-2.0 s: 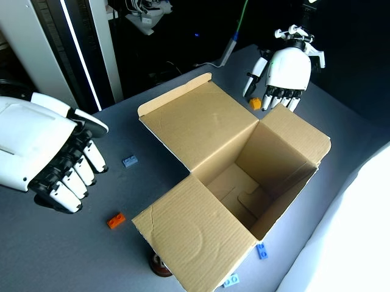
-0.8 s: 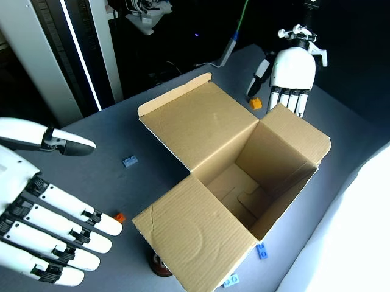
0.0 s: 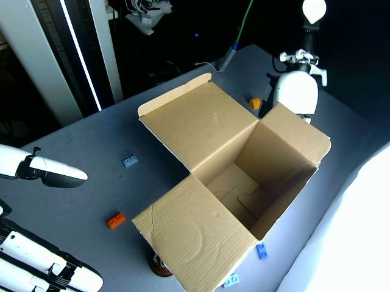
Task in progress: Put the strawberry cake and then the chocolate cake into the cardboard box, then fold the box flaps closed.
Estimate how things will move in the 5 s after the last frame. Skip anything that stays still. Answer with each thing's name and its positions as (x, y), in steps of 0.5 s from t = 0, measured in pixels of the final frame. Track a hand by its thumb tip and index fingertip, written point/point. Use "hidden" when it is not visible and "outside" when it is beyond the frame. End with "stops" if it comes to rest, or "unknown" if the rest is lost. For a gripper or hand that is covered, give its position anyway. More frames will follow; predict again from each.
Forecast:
left hand: (85, 178)/(101, 284) (87, 176)/(102, 284) (85, 179)/(104, 284) (79, 188)/(105, 286) (78, 190)/(106, 287) (80, 189)/(108, 286) (81, 189)/(110, 284) (82, 189)/(112, 283) (83, 189)/(114, 282) (83, 190)/(115, 281) (83, 190)/(117, 281)
right hand: (261, 116)/(274, 140) (267, 126)/(280, 149) (271, 133)/(284, 155) (274, 136)/(286, 157) (274, 137)/(283, 156) (272, 134)/(278, 151) (270, 130)/(274, 145) (268, 125)/(271, 139) (265, 117)/(267, 131) (262, 108)/(263, 120) (258, 98)/(260, 110)

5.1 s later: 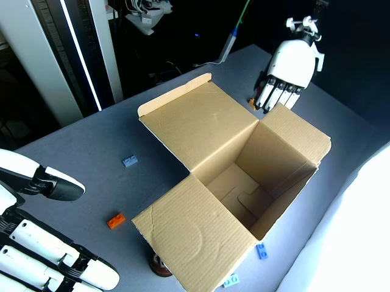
strawberry cake: (269, 92) (271, 84) (273, 75) (272, 77) (269, 87) (266, 97) (266, 115) (263, 130) (256, 151) (245, 176) (233, 202)
left hand: (83, 190)/(117, 280) (83, 190)/(116, 280) (82, 190)/(115, 280) (82, 191)/(115, 280) (81, 192)/(115, 280) (81, 193)/(115, 280) (82, 192)/(115, 280) (82, 192)/(115, 281) (83, 193)/(116, 279) (84, 193)/(118, 276) (86, 194)/(120, 273)
right hand: (258, 96)/(259, 108) (259, 85)/(260, 98) (261, 75)/(260, 89) (260, 76)/(257, 91) (258, 85)/(250, 102) (256, 93)/(244, 112) (255, 111)/(247, 133) (254, 126)/(247, 150) (251, 130)/(247, 163) (246, 130)/(247, 175) (241, 129)/(247, 187)

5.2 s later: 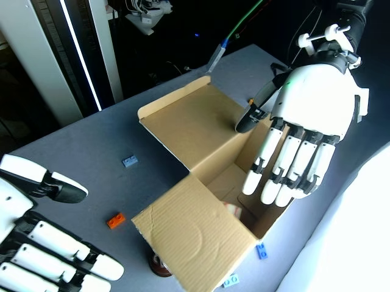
chocolate cake: (163, 263) (163, 263) (163, 263) (163, 263) hidden hidden hidden hidden hidden hidden (144, 266)
left hand: (86, 194)/(121, 272) (95, 212)/(135, 286) (112, 218)/(154, 291) (137, 215)/(177, 289) (154, 215)/(190, 285) (162, 221)/(192, 282) (166, 226)/(192, 280) (168, 229)/(190, 276) (165, 237)/(184, 272) (155, 247)/(171, 274) (137, 259)/(153, 282)
right hand: (239, 129)/(247, 192) (266, 121)/(288, 180) (282, 108)/(310, 161) (298, 96)/(331, 143) (303, 88)/(335, 132) (291, 86)/(316, 126) (280, 86)/(304, 124) (279, 87)/(302, 123) stops

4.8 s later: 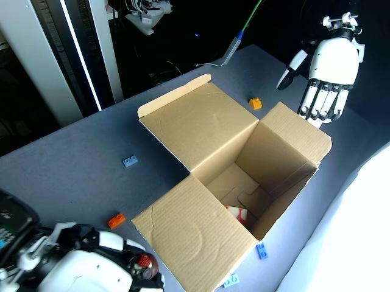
strawberry cake: (234, 217) (234, 217) (234, 217) (234, 217) (234, 217) hidden hidden (234, 216) (233, 213) hidden (230, 206)
chocolate cake: (144, 266) hidden hidden (143, 284) (200, 184) hidden hidden hidden hidden hidden hidden
left hand: (144, 251)/(160, 279) (126, 272)/(142, 286) (108, 291)/(125, 291) (145, 257)/(174, 291) (193, 172)/(230, 206) (225, 155)/(261, 170) (236, 156)/(268, 170) (235, 155)/(271, 171) (232, 142)/(300, 174) (213, 139)/(296, 182) (183, 144)/(263, 209)
right hand: (278, 88)/(300, 122) (277, 89)/(299, 121) (276, 89)/(297, 120) (275, 91)/(298, 120) (277, 91)/(301, 122) (277, 91)/(302, 122) (277, 91)/(302, 122) (278, 91)/(301, 122) (277, 92)/(302, 122) (281, 91)/(307, 122) (282, 89)/(312, 121)

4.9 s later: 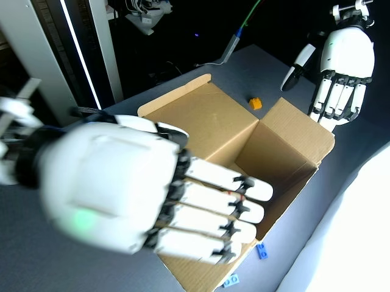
cardboard box: (231, 181) (231, 181) (229, 181) (228, 181) (227, 182) (227, 182) (227, 182) (228, 179) (230, 170) (232, 165) (232, 165)
left hand: (187, 139)/(270, 192) (168, 165)/(233, 276) (137, 206)/(183, 287) (123, 218)/(159, 286) (121, 211)/(151, 276) (138, 188)/(164, 245) (158, 178)/(185, 234) (167, 180)/(208, 260) (181, 154)/(226, 218) (195, 133)/(239, 184) (199, 130)/(244, 177)
right hand: (283, 90)/(312, 121) (280, 85)/(311, 120) (266, 76)/(294, 121) (256, 79)/(279, 129) (248, 90)/(267, 142) (244, 100)/(257, 147) (240, 104)/(252, 150) (239, 104)/(252, 150) (266, 97)/(288, 144) (285, 88)/(311, 133) (274, 79)/(291, 120)

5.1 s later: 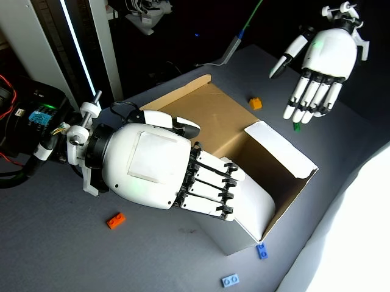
cardboard box: (232, 165) (232, 165) (232, 165) (232, 165) (232, 165) (232, 165) (232, 165) (232, 164) (233, 156) (239, 153) (233, 161)
left hand: (199, 130)/(244, 176) (202, 128)/(243, 174) (162, 160)/(198, 231) (129, 185)/(160, 277) (124, 188)/(154, 280) (120, 191)/(149, 282) (117, 192)/(145, 282) (118, 189)/(146, 277) (119, 187)/(148, 275) stops
right hand: (271, 77)/(286, 117) (250, 66)/(258, 108) (233, 57)/(237, 98) (219, 49)/(221, 91) (219, 48)/(221, 91) (219, 47)/(221, 92) (218, 48)/(221, 92) (215, 52)/(219, 92) (230, 51)/(241, 94) (247, 50)/(261, 101) (251, 58)/(269, 107)

